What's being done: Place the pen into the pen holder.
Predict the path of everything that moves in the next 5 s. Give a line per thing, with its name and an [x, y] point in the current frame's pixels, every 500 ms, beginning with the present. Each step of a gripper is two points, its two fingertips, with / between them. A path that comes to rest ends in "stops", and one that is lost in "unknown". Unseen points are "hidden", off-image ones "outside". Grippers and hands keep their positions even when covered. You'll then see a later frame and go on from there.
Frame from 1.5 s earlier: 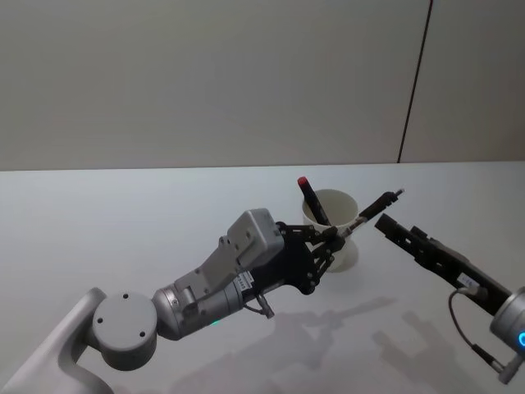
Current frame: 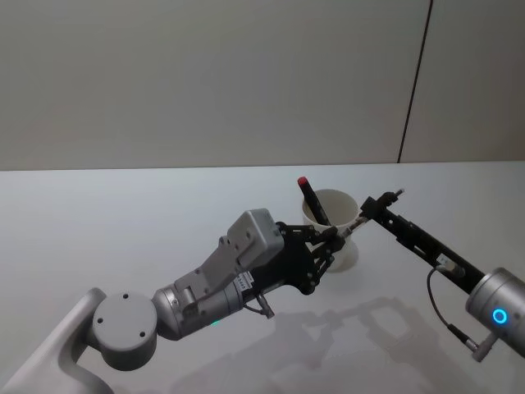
black and silver pen: [358, 222] [358, 222] [358, 222] [358, 222] [357, 222] [360, 216] [362, 212] [365, 196] [364, 168] [355, 153] [349, 151]
robot's left gripper: [333, 237]/[338, 245] [333, 237]/[338, 245] [333, 237]/[338, 245] [333, 237]/[338, 245] [333, 236]/[338, 244] [332, 235]/[339, 247] [327, 223]/[349, 258] [321, 216]/[353, 265] stops
robot's right gripper: [367, 205]/[396, 220] [368, 200]/[395, 220] [368, 197]/[391, 216] [371, 200]/[384, 209] [382, 199]/[386, 202] [388, 193]/[391, 196] [389, 189]/[393, 192] [390, 172]/[395, 174] [385, 144]/[390, 144] [370, 128]/[375, 126] [360, 124]/[364, 122]

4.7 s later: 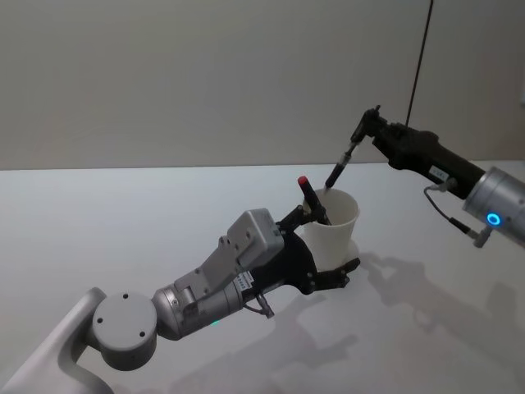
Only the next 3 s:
black and silver pen: [351, 149] [347, 152] [344, 161] [341, 177] [343, 194] [349, 209] [349, 209]
robot's right gripper: [365, 126]/[370, 124] [358, 126]/[362, 124] [353, 138]/[357, 136] [348, 157]/[352, 154] [339, 166]/[350, 159] [333, 170]/[358, 154] [332, 171]/[361, 153]

